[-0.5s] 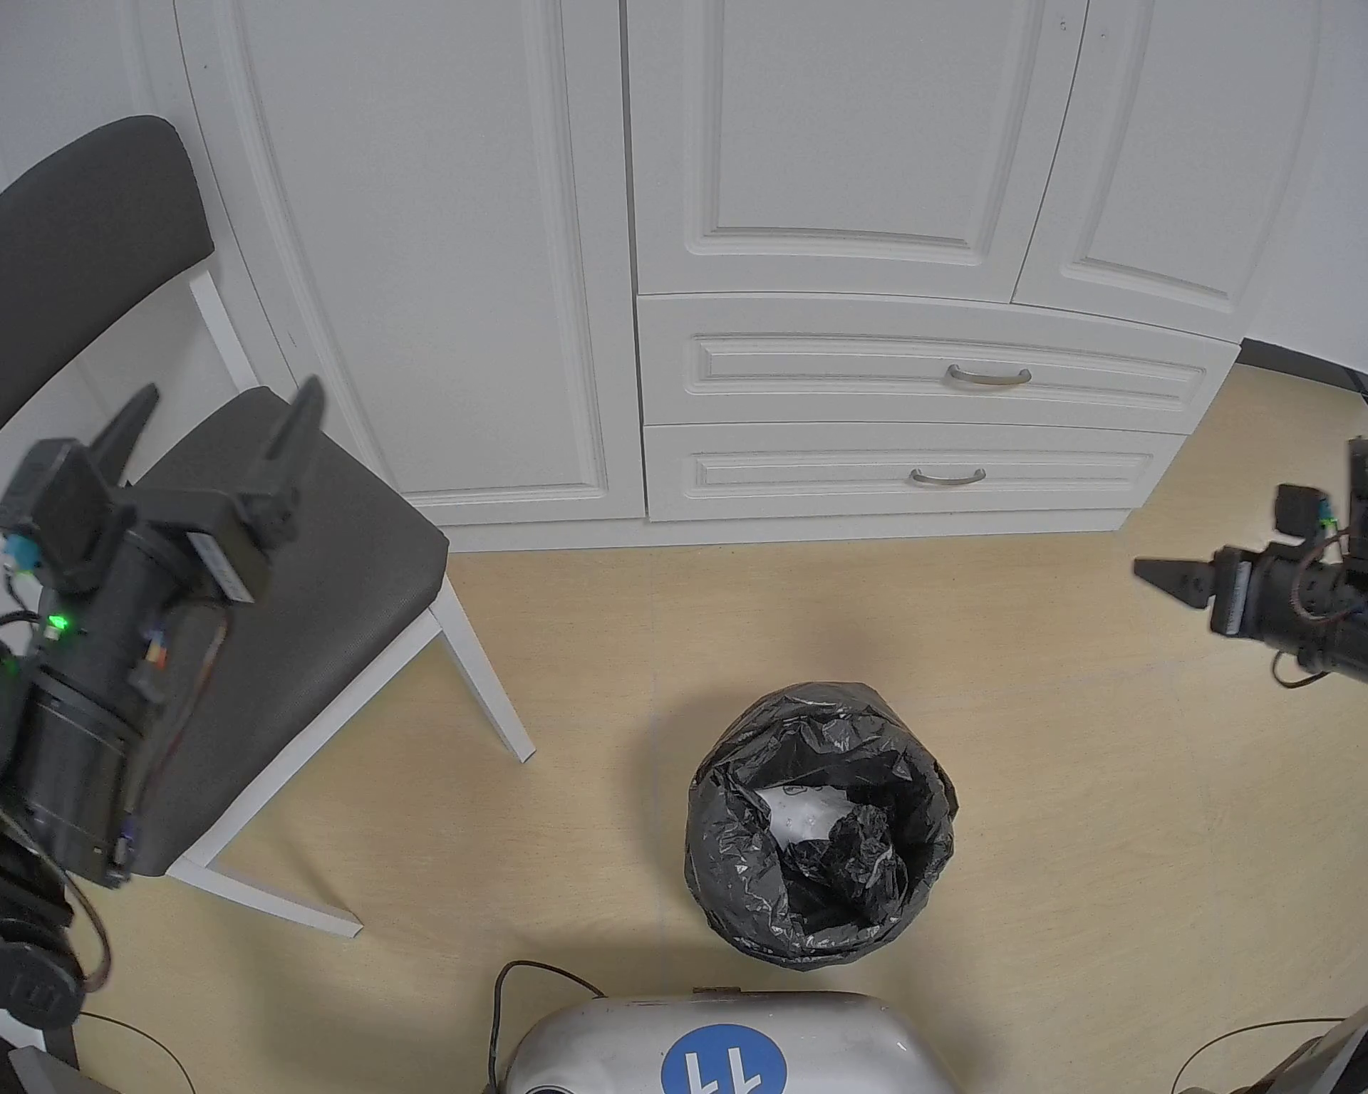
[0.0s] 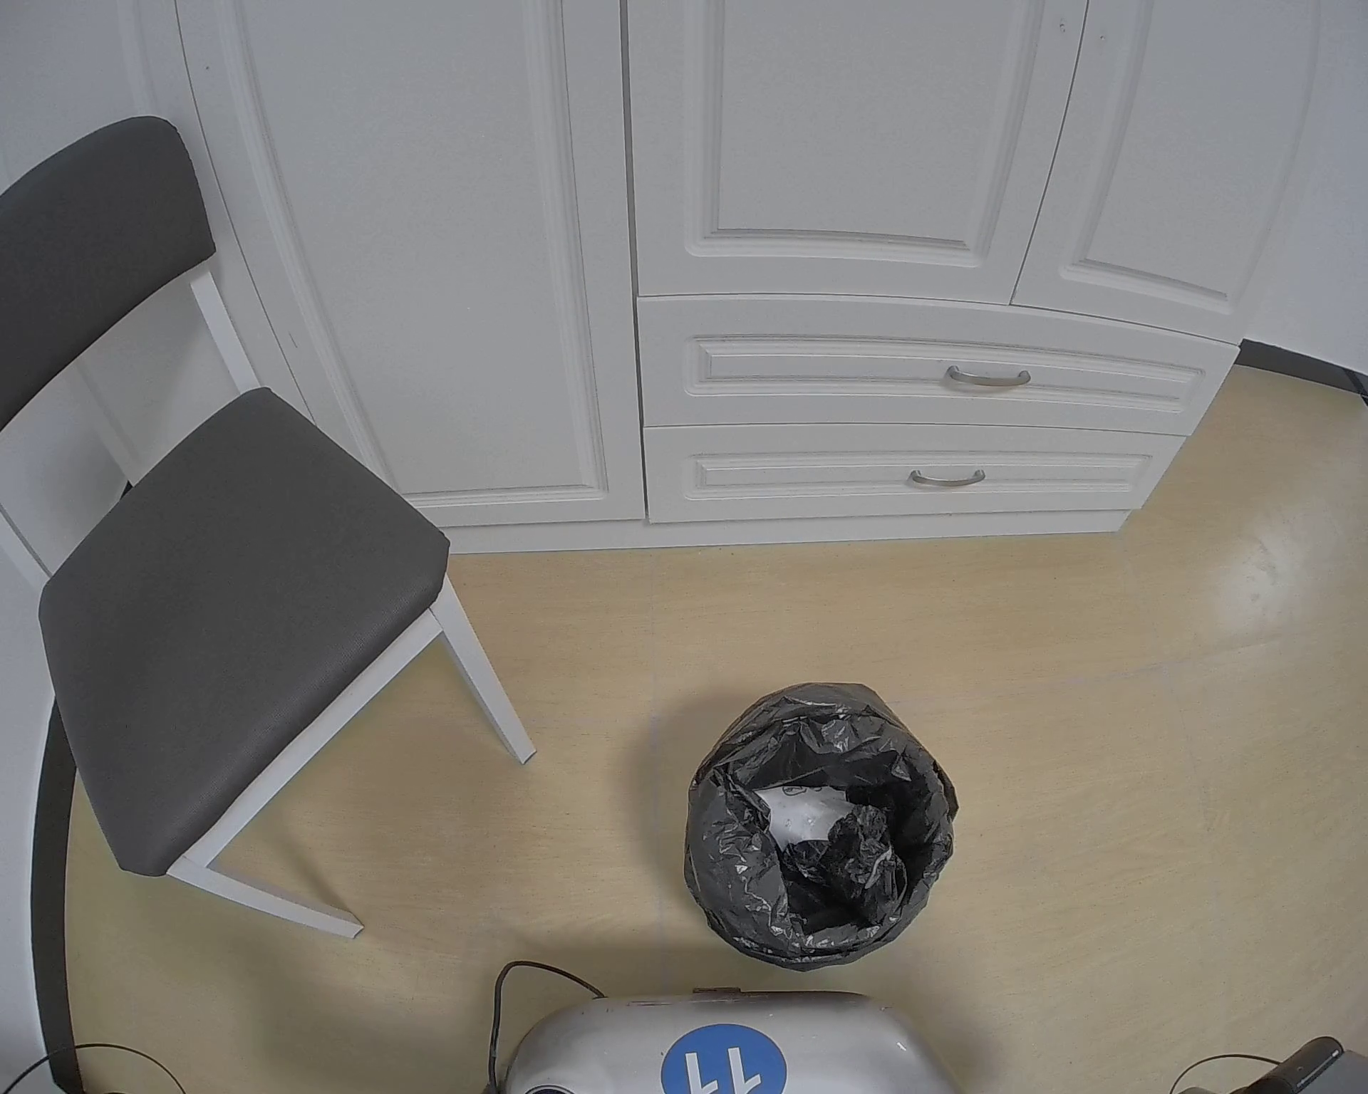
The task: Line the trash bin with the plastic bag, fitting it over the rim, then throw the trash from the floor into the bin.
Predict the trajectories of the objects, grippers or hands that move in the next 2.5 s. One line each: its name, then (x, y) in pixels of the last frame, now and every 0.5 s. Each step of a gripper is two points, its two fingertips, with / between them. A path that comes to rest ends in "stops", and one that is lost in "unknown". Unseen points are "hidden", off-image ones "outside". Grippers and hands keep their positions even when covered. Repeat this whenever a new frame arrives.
robot's left gripper: outside outside outside (7, 902)/(91, 919) (57, 919)/(157, 968) (57, 919)/(157, 968)
robot's right gripper: outside outside (1346, 903)/outside (1366, 845)/outside (1279, 925)/(1352, 879) (1270, 935)/(1344, 886)

